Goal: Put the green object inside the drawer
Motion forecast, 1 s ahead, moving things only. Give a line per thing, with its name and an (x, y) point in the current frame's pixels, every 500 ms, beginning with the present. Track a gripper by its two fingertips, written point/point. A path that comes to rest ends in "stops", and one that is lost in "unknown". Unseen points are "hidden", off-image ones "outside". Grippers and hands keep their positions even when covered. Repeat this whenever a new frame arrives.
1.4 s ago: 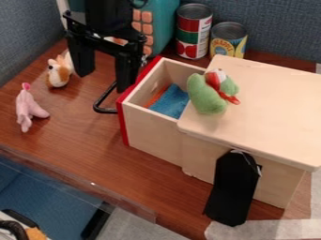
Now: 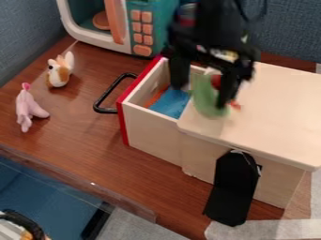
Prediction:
green plush toy: (214, 94) (189, 81) (162, 70)
black robot gripper: (179, 88)/(221, 107) (163, 81)/(192, 94) (142, 74)/(162, 82)

